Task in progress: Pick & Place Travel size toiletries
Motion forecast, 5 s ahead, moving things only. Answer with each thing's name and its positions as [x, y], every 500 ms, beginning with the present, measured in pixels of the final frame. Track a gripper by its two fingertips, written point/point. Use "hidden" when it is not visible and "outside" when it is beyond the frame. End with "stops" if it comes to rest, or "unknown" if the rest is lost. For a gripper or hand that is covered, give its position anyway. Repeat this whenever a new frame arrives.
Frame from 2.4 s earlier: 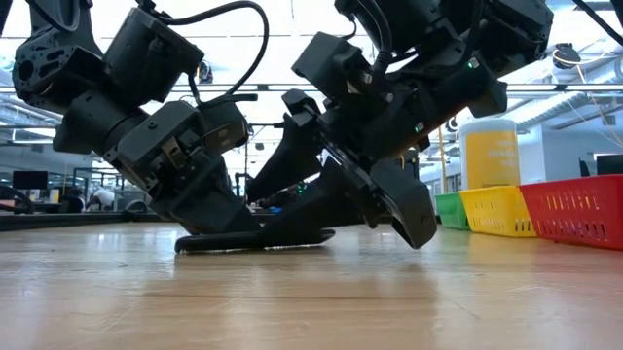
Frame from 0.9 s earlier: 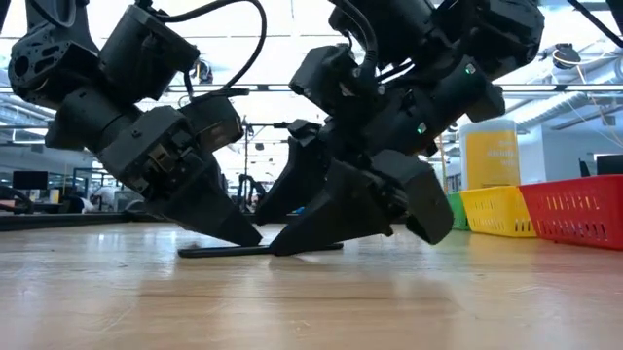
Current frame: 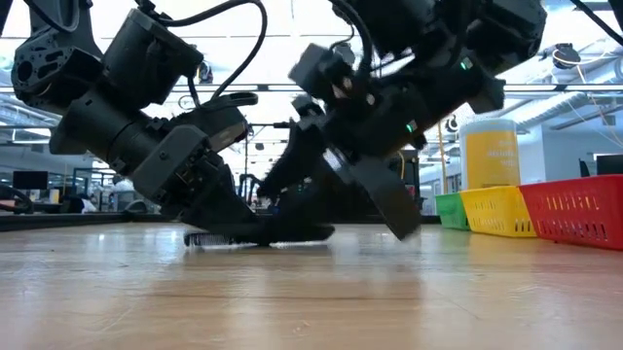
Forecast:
black comb: [259, 235] [270, 243] [278, 249] [277, 248] [275, 248] [266, 248] [257, 248] [287, 245] [344, 240] [365, 239] [376, 238]
robot's left gripper: [244, 280]/[244, 280] [243, 279]/[243, 279] [248, 259]/[248, 259] [255, 278]/[255, 278] [253, 286]/[253, 286] [252, 287]/[252, 287] [252, 286]/[252, 286] [240, 280]/[240, 280] [258, 228]/[258, 228] [336, 238]/[336, 238] [319, 217]/[319, 217]
robot's right gripper: [262, 233]/[257, 204] [267, 240]/[259, 215] [281, 218]/[267, 208] [274, 268]/[266, 237] [264, 244]/[260, 212] [267, 191]/[266, 165] [322, 262]/[298, 254] [299, 246]/[294, 225] [313, 197]/[308, 181] [381, 254]/[368, 232] [391, 215]/[381, 200]

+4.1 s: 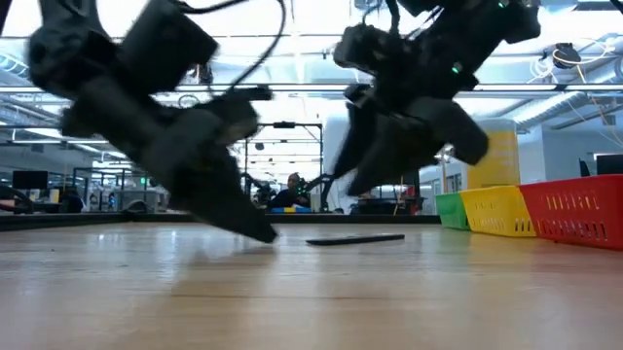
black comb: [355, 239] [367, 238] [379, 238] [376, 238] [351, 240] [326, 243] [319, 238] [316, 231] [316, 231] [314, 228] [401, 178]
robot's left gripper: [275, 235]/[275, 235] [336, 235]/[336, 235] [319, 216]/[319, 216] [308, 208]/[308, 208] [310, 212]/[310, 212] [324, 243]/[324, 243] [318, 252]/[318, 252] [316, 255]/[316, 255] [315, 256]/[315, 256] [315, 257]/[315, 257] [302, 255]/[302, 255]
robot's right gripper: [338, 199]/[327, 183] [382, 257]/[370, 234] [402, 221]/[394, 209] [356, 243]/[356, 242] [324, 188]/[324, 188] [342, 253]/[330, 235] [330, 250]/[322, 231] [312, 228]/[309, 210] [323, 242]/[318, 227] [337, 259]/[333, 247] [386, 233]/[385, 232]

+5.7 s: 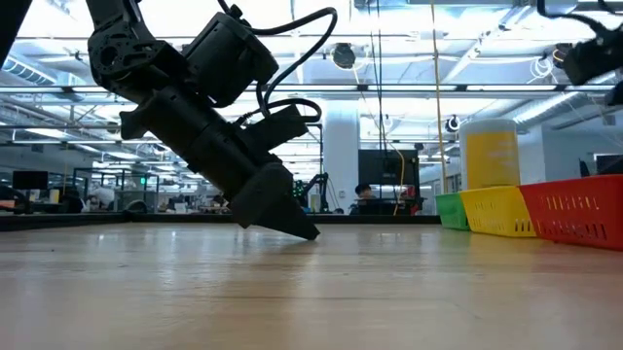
robot's left gripper: [306, 242]/[306, 242] [307, 241]/[307, 242] [309, 238]/[309, 238] [302, 126]/[303, 126] [239, 115]/[239, 115] [187, 121]/[187, 120] [163, 96]/[163, 96] [164, 94]/[163, 94] [143, 81]/[143, 80] [146, 85]/[145, 84] [148, 73]/[148, 73]
robot's right gripper: outside outside [564, 159]/[546, 175] [494, 106]/[488, 111] [506, 118]/[506, 119] [498, 121]/[497, 122] stops

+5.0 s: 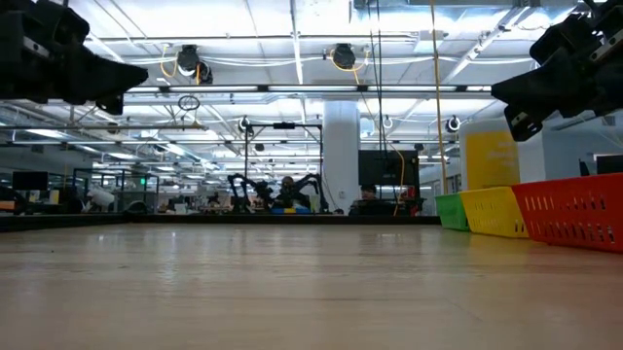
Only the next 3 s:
robot's right gripper: [497, 121]/[497, 121] [497, 121]/[497, 121] [497, 114]/[496, 114] [495, 105]/[495, 105] stops

